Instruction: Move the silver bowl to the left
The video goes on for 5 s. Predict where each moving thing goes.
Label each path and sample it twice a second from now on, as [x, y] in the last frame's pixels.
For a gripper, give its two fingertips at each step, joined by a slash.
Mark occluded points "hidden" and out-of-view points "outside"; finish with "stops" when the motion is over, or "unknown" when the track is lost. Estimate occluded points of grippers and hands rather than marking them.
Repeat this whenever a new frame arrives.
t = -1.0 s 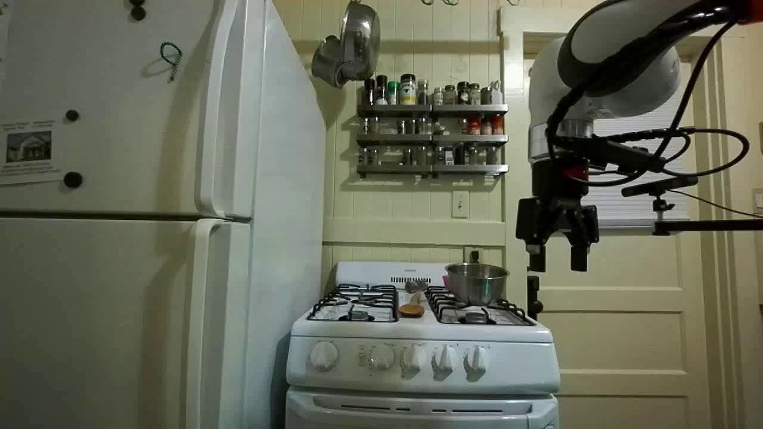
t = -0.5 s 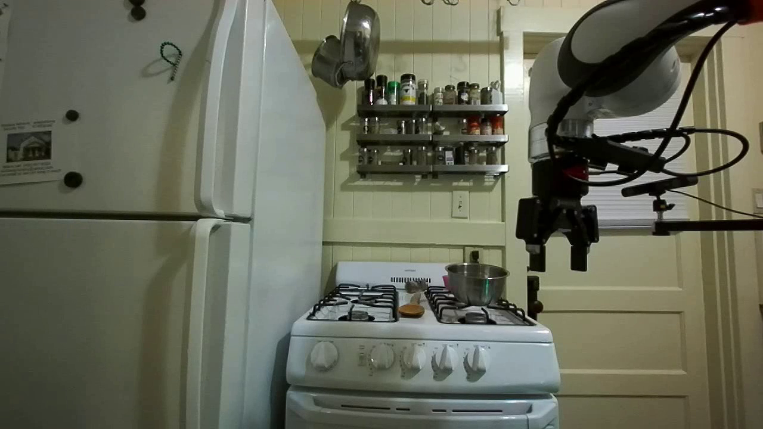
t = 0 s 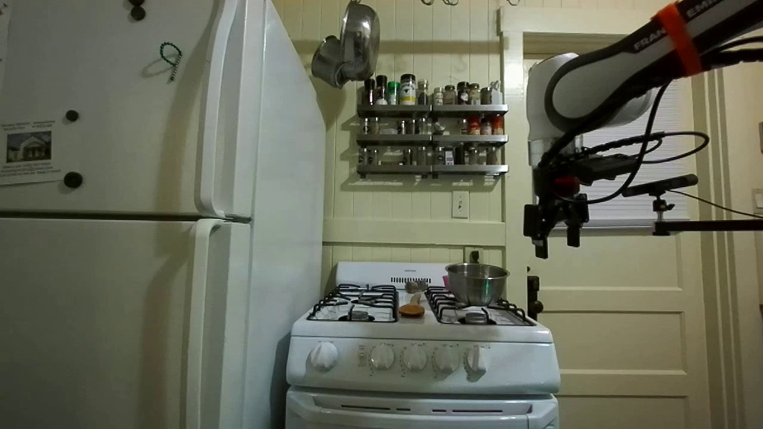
silver bowl: [477, 284] [477, 284] [477, 284] [477, 284] [477, 284] [477, 284] [475, 284] [473, 284] [451, 273] [424, 259] [401, 247]
gripper: [571, 247]/[542, 258] [508, 241]/[483, 247] [507, 239]/[481, 245] [494, 243]/[470, 249] [477, 257]/[453, 263] [463, 269]/[440, 274] [456, 282]/[440, 286] [451, 284]/[448, 285] [445, 264]/[443, 265] [408, 243]/[407, 244] [392, 249]/[391, 250]

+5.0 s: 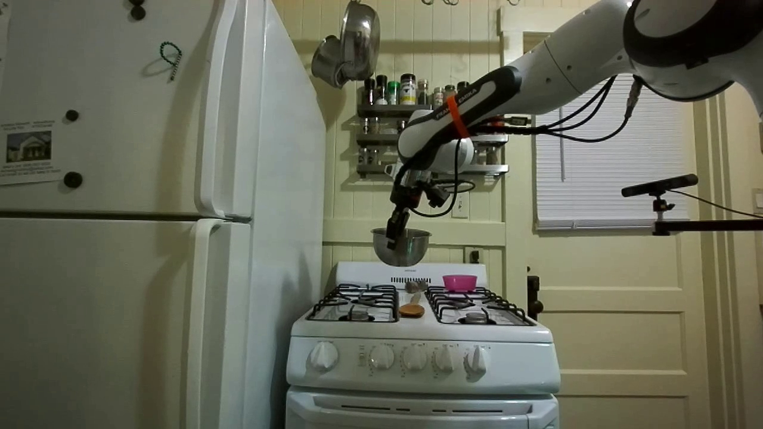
silver bowl: [401, 247] [385, 256] [364, 271] [364, 275] [363, 279] [361, 281] stops
gripper: [392, 249]/[391, 250] [378, 258]/[377, 259] [360, 271]/[360, 272] [365, 275]/[365, 276] [364, 282]/[364, 282] [363, 283]/[363, 284] [360, 285]/[361, 286] [362, 281]/[364, 284] [367, 252]/[371, 261] [383, 203]/[375, 205] [436, 173]/[419, 172]

